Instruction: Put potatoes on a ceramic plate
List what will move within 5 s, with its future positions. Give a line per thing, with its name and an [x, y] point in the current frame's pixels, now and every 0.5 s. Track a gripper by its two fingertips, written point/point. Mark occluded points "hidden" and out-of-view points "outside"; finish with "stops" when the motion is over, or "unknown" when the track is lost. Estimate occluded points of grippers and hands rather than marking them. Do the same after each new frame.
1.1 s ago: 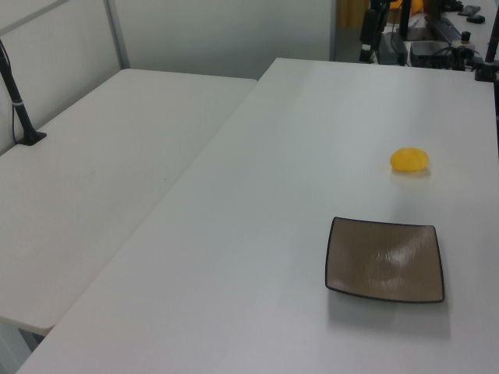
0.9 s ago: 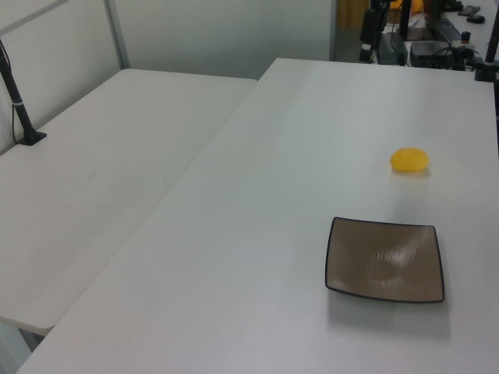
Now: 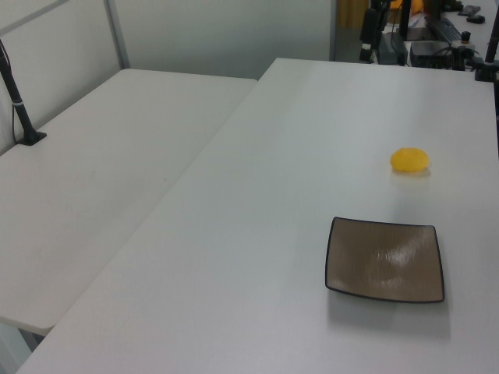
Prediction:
yellow potato: [409, 160] [409, 160] [409, 160] [409, 160] [409, 160] [409, 160] [409, 160] [409, 160] [409, 160] [409, 159] [406, 149]
gripper: [373, 50]/[365, 62] [374, 55]/[366, 66] [379, 60]/[371, 71] [414, 71]/[409, 84] [444, 84]/[446, 100] [446, 96]/[449, 112] [430, 116]/[432, 133] [416, 135]/[417, 153] [411, 150]/[414, 168] [412, 157]/[416, 172] [411, 158]/[414, 170]

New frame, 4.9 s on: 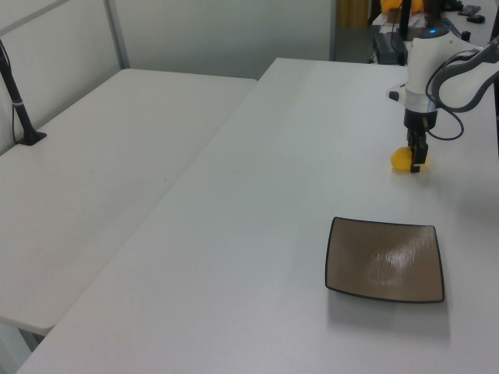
yellow potato: [409, 159] [398, 124] [391, 79] [377, 80] [377, 133] [372, 198] [377, 238] [384, 259] [384, 264] stops
gripper: [412, 160]/[415, 171] [401, 129]/[404, 140] [395, 82]/[398, 92] [379, 85]/[382, 96] [383, 136]/[384, 150] [380, 200]/[379, 217] [384, 242]/[383, 260] [385, 249]/[384, 274] [374, 228]/[371, 256] [365, 141]/[352, 163] [378, 76]/[359, 91]

